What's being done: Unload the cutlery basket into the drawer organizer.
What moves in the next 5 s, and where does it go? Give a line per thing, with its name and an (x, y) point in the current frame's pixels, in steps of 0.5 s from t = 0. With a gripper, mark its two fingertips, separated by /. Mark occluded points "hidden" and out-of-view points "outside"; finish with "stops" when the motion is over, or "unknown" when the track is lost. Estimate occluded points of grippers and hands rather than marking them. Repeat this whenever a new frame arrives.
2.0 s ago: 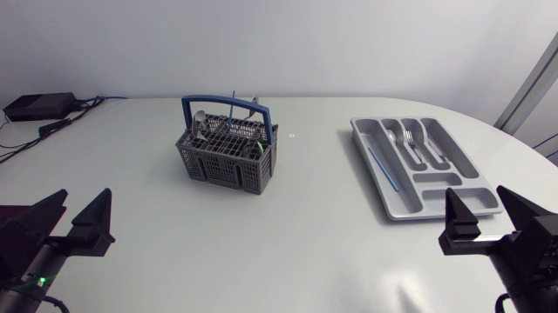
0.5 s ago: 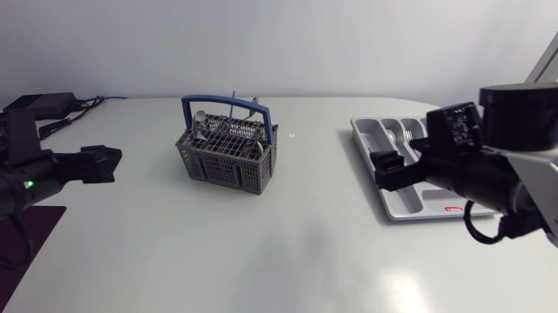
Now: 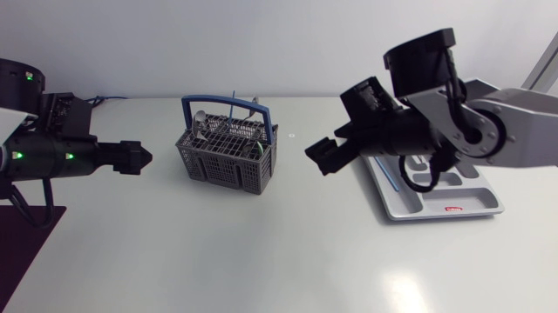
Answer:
grey cutlery basket with blue handle: (228, 151) (228, 151) (238, 163) (248, 174) (255, 181) (259, 185) stops
small metal spoon: (249, 160) (249, 160) (263, 173) (276, 187) (283, 195) (286, 199) (291, 200) (296, 199) (298, 193) stops
light green plastic spoon: (259, 159) (259, 159) (273, 174) (287, 189) (295, 197) (298, 202) (302, 203) (307, 200) (309, 194) stops
robot's left gripper: (118, 162)/(156, 164) (130, 155)/(162, 157) (132, 154)/(162, 158) (133, 153)/(163, 158) (151, 162)/(179, 168) (176, 173)/(202, 181) (199, 178)/(208, 182) (204, 188)/(210, 192) (202, 191)/(209, 196) (191, 179)/(199, 184) (200, 172)/(216, 189)
robot's right gripper: (304, 155)/(336, 136) (261, 137)/(287, 120) (260, 126)/(268, 121) (283, 144)/(288, 140) (302, 163)/(316, 148) (335, 173)/(361, 151) (343, 186)/(345, 185) (324, 186)/(324, 186) (318, 176)/(318, 176) (324, 170)/(329, 167) (340, 184)/(362, 169)

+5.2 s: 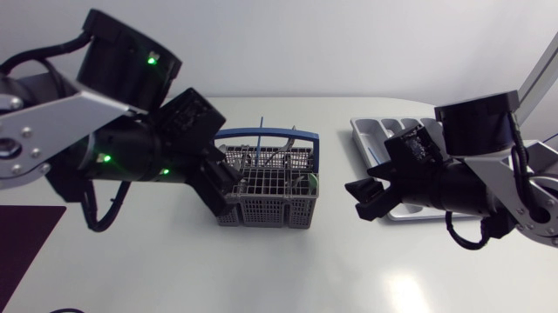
robot's left gripper: (223, 164)/(242, 186) (256, 156)/(275, 179) (282, 164)/(301, 189) (287, 170)/(302, 196) (290, 176)/(299, 190) (289, 185)/(292, 190) (290, 184)/(293, 187) (293, 172)/(295, 175) (291, 170)/(302, 185) (294, 175)/(304, 192) (294, 181)/(298, 186)
robot's right gripper: (345, 189)/(368, 174) (351, 193)/(376, 178) (357, 191)/(381, 176) (360, 198)/(384, 184) stops

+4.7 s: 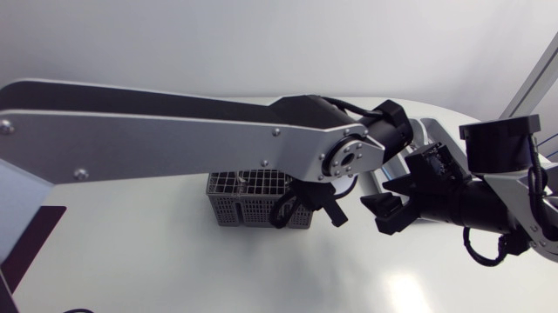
small metal spoon: hidden hidden hidden hidden hidden hidden hidden hidden (330, 160) (338, 169) (340, 171)
robot's left gripper: (294, 178)/(303, 191) (295, 182)/(297, 185) (295, 182)/(295, 183) (296, 179)/(297, 180) (294, 170)/(295, 171) (291, 152)/(292, 153) (291, 141)/(292, 143) (297, 137)/(298, 138) (312, 140)/(314, 141) (322, 151)/(323, 152) (324, 153)/(325, 154)
robot's right gripper: (359, 202)/(383, 187) (359, 203)/(383, 188) (359, 202)/(383, 188) (359, 203)/(383, 188) (359, 203)/(383, 188) (359, 203)/(383, 189) (357, 205)/(380, 190) (358, 187)/(384, 164) (345, 193)/(374, 164) (329, 191)/(348, 170) (329, 177)/(340, 166)

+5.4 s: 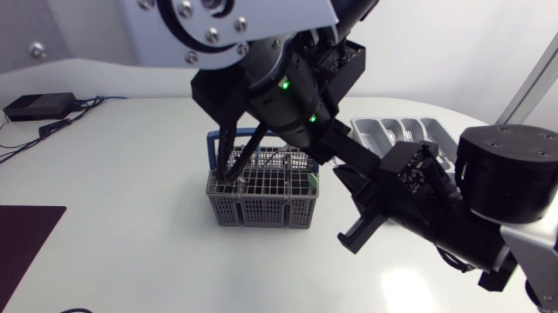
small metal spoon: (340, 171) (363, 178) (387, 185) (411, 191) (445, 188) (459, 197) (461, 194) (450, 208) stops
robot's left gripper: (324, 155)/(325, 156) (310, 145)/(327, 156) (288, 98)/(317, 109) (303, 116)/(323, 138) (313, 142)/(321, 173) (316, 164)/(313, 194) (312, 185)/(304, 212) (314, 183)/(305, 209) (316, 170)/(305, 194) (317, 167)/(306, 188) (312, 179)/(305, 190)
robot's right gripper: (333, 171)/(335, 169) (332, 177)/(333, 177) (362, 180)/(362, 180) (403, 193)/(403, 193) (435, 189)/(435, 189) (450, 200)/(450, 200) (453, 195)/(453, 195) (448, 203)/(446, 187) (447, 217)/(446, 180) (428, 234)/(429, 191) (422, 242)/(424, 198)

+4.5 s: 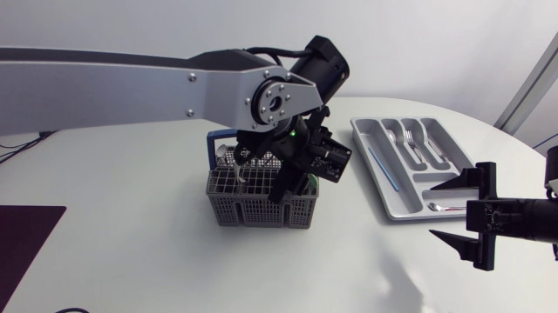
light green plastic spoon: (310, 192) hidden hidden hidden (310, 188) (309, 186) (307, 182) (305, 177) (306, 168) (316, 157) (336, 163)
robot's left gripper: (317, 167)/(306, 188) (312, 179)/(305, 190) (312, 182)/(308, 187) (311, 182)/(310, 183) (313, 170)/(312, 171) (309, 175)/(308, 176) (306, 175)/(305, 177) (303, 162)/(303, 164) (304, 152)/(303, 153) (306, 144)/(306, 146) (327, 145)/(328, 146)
robot's right gripper: (428, 234)/(429, 191) (422, 242)/(424, 198) (422, 246)/(424, 201) (422, 244)/(424, 198) (402, 241)/(410, 191) (370, 235)/(383, 186) (353, 239)/(366, 190) (348, 242)/(362, 192) (347, 241)/(362, 190) (346, 240)/(363, 189) (352, 218)/(378, 176)

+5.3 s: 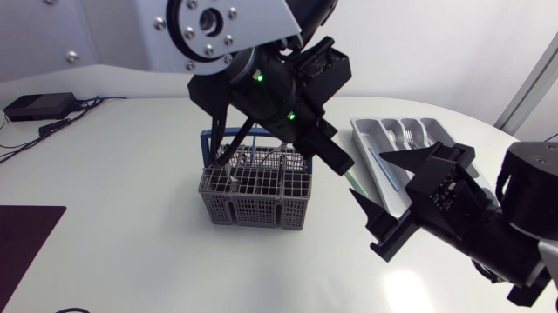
light green plastic spoon: (348, 174) (341, 164) (336, 164) (337, 165) (333, 164) (371, 180) (422, 190) (454, 187) (461, 193) (455, 194) (452, 196)
robot's left gripper: (323, 155)/(324, 156) (319, 154)/(319, 154) (314, 155)/(314, 155) (315, 157)/(315, 157) (311, 143)/(322, 146) (261, 92)/(284, 95) (215, 107)/(235, 116) (209, 127)/(229, 137) (200, 140)/(220, 151) (196, 147)/(216, 159) (195, 148)/(215, 160)
robot's right gripper: (349, 193)/(381, 157) (333, 175)/(357, 149) (327, 169)/(338, 156) (330, 165)/(334, 161) (331, 166)/(333, 163) (366, 183)/(367, 181) (411, 199)/(412, 196) (442, 193)/(443, 191) (451, 199)/(451, 197) (446, 196)/(446, 195) (445, 200)/(444, 191)

